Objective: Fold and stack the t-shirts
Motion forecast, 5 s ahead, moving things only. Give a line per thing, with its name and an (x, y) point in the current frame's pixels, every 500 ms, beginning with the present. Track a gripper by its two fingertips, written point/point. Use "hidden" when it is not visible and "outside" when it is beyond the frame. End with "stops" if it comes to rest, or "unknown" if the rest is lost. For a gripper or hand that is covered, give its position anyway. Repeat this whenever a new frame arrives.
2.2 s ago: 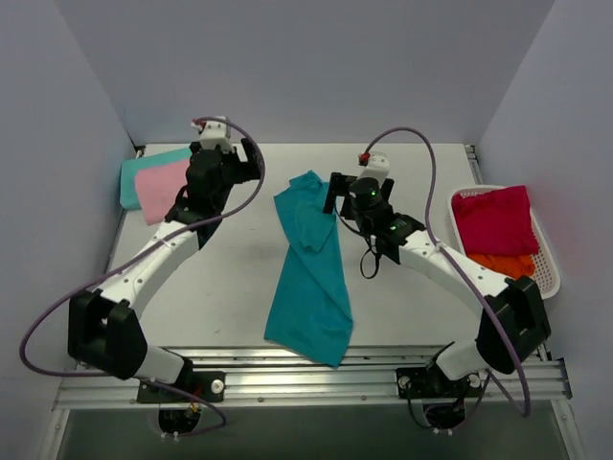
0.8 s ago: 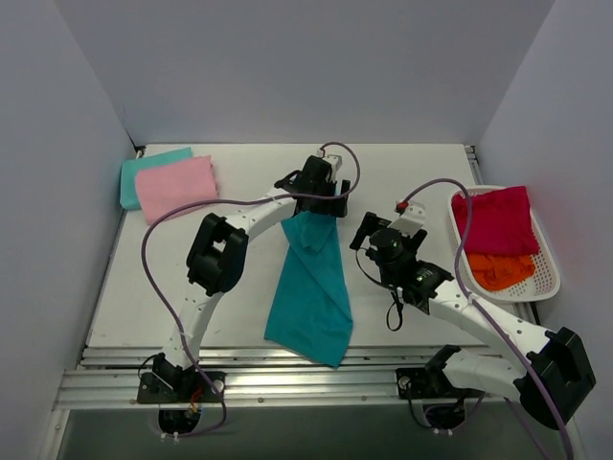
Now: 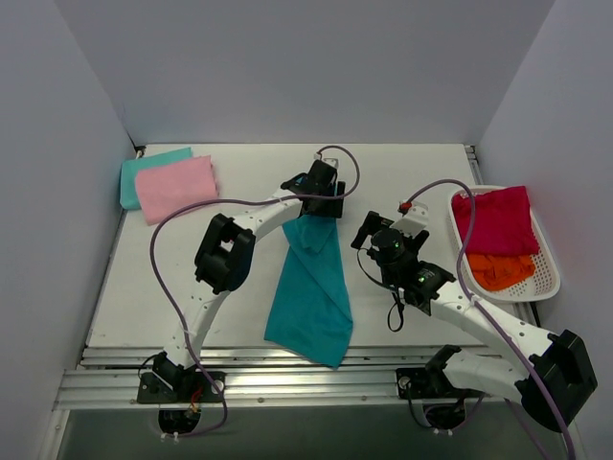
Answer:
dark teal t-shirt: (309, 275) (310, 275) (304, 262) (286, 221) (284, 227) (284, 227) (286, 226) (294, 221) (302, 215) (306, 230) (306, 241)
robot's left gripper: (319, 211)/(341, 213) (329, 212)/(329, 212) (301, 184)/(301, 184) (232, 139)/(232, 139) (242, 166)/(242, 166) (243, 164)/(243, 164) (244, 165)/(244, 165) (226, 127)/(226, 127) (228, 147)/(228, 147) (224, 209)/(224, 209) (226, 223)/(226, 223)
robot's right gripper: (361, 230)/(392, 241) (361, 230)/(392, 242) (335, 243)/(367, 250) (301, 281)/(333, 282) (295, 282)/(326, 282) (310, 280)/(318, 281) (318, 271)/(318, 271) (363, 181)/(363, 181) (373, 204)/(373, 204) (315, 294)/(349, 295) (327, 281)/(354, 285)

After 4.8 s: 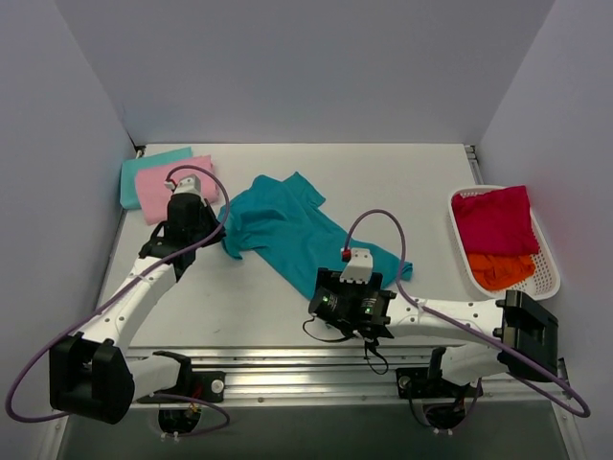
dark teal t-shirt: (306, 241) (306, 241) (306, 242) (306, 242) (306, 242) (303, 235) (341, 228) (317, 222) (335, 175) (344, 217) (314, 168)
robot's left gripper: (223, 227)/(223, 227) (228, 222)/(228, 222) (230, 223)/(230, 223) (232, 224)/(232, 224) (232, 224)/(232, 224) (232, 210)/(232, 210) (202, 128)/(202, 128) (233, 103)/(233, 103) (215, 127)/(215, 127) (212, 116)/(212, 116) (223, 70)/(223, 70)
robot's right gripper: (324, 288)/(357, 292) (330, 290)/(351, 293) (330, 291)/(344, 293) (336, 303)/(345, 305) (344, 303)/(344, 303) (351, 263)/(351, 263) (434, 190)/(434, 190) (389, 95)/(389, 95) (428, 119)/(428, 119) (425, 106)/(425, 106) (415, 69)/(415, 69)

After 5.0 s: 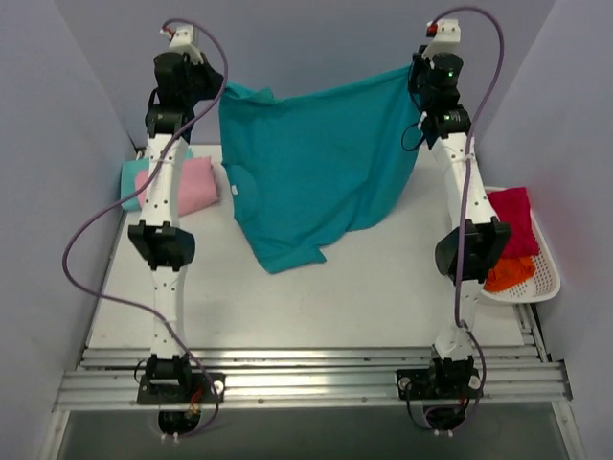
dark teal t-shirt: (311, 163) (295, 100) (303, 148) (307, 211) (311, 262) (316, 211) (321, 161) (332, 135) (313, 258) (325, 249) (320, 222)
robot's left gripper: (221, 72)/(221, 72) (212, 34)/(212, 34) (227, 181)/(227, 181) (226, 244)/(226, 244) (223, 260)/(223, 260) (255, 122)/(255, 122) (212, 21)/(212, 21) (93, 105)/(93, 105) (92, 85)/(92, 85) (243, 139)/(243, 139) (238, 140)/(258, 134)
robot's right gripper: (417, 62)/(417, 62) (424, 76)/(424, 76) (410, 152)/(410, 152) (396, 213)/(396, 213) (375, 257)/(375, 257) (384, 123)/(384, 123) (417, 46)/(417, 46) (556, 78)/(556, 78) (579, 73)/(579, 73) (422, 149)/(422, 149) (391, 132)/(417, 141)

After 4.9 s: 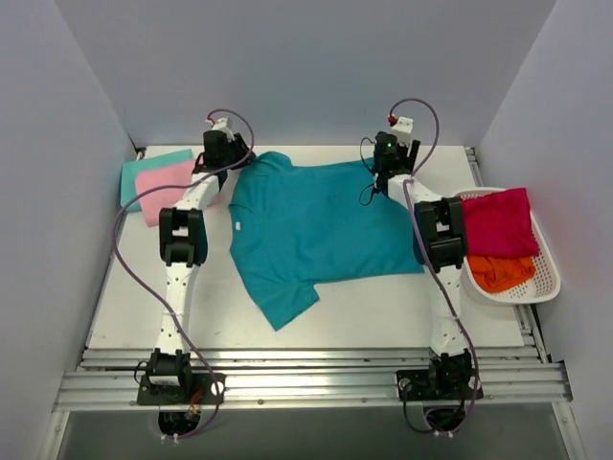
dark teal t-shirt: (320, 226) (321, 206) (321, 204) (321, 204) (321, 204) (321, 204) (316, 210) (311, 215) (308, 219) stops
robot's left gripper: (246, 150)/(255, 147) (217, 101)/(241, 94) (238, 192)/(261, 180) (261, 270)/(283, 256) (264, 285)/(287, 270) (285, 276)/(300, 266) (274, 275)/(274, 275) (248, 278)/(248, 278) (244, 277)/(244, 277) stops
robot's right gripper: (392, 149)/(410, 154) (409, 127)/(437, 140) (417, 172)/(444, 195) (419, 201)/(444, 228) (420, 211)/(446, 237) (421, 212)/(447, 238) (415, 215)/(441, 240) (389, 265)/(413, 285) (401, 270)/(418, 292) (392, 255)/(407, 275) (397, 272)/(397, 272)

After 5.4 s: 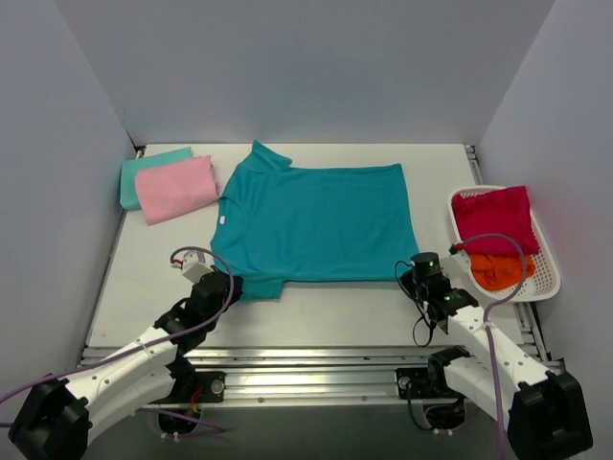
dark teal t-shirt: (312, 225) (316, 223) (316, 220) (315, 213) (315, 207) stops
robot's left gripper: (240, 278)/(240, 278) (248, 253)/(248, 253) (260, 235)/(260, 235) (258, 220)/(258, 220) (239, 207)/(254, 188) (220, 189)/(235, 167) (204, 203)/(221, 181) (195, 205)/(212, 183) (190, 210)/(206, 188) stops
robot's right gripper: (405, 275)/(405, 275) (408, 276)/(408, 276) (405, 255)/(405, 255) (395, 228)/(395, 228) (392, 206)/(411, 228) (335, 183)/(360, 202) (269, 216)/(293, 227) (249, 211)/(274, 220) (250, 218)/(274, 227) (248, 223)/(270, 230) (261, 223)/(262, 223)

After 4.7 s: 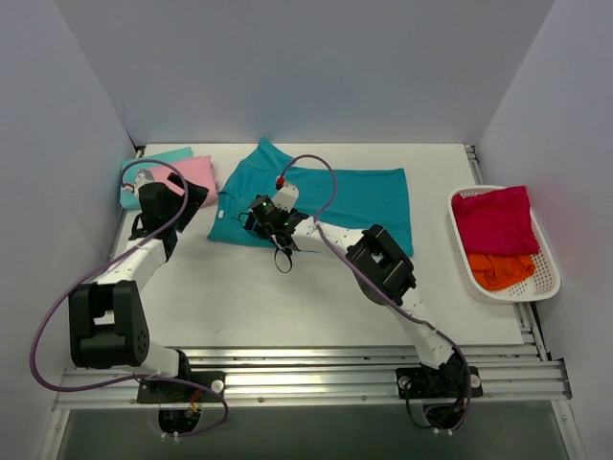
robot's left gripper: (191, 211)/(206, 189) (191, 211)/(206, 189) (193, 214)/(208, 192) (194, 217)/(210, 195) (197, 219)/(212, 198) (202, 217)/(217, 196) (226, 224)/(243, 205) (231, 216)/(245, 199) (238, 210)/(242, 206) (239, 212)/(240, 211) (240, 221)/(240, 221)
robot's right gripper: (251, 221)/(268, 228) (265, 221)/(265, 221) (277, 199)/(277, 199) (269, 176)/(281, 187) (285, 162)/(297, 176) (321, 140)/(336, 153) (373, 204)/(390, 222) (370, 240)/(387, 258) (377, 242)/(392, 259) (392, 248)/(393, 248) (398, 250)/(398, 250)

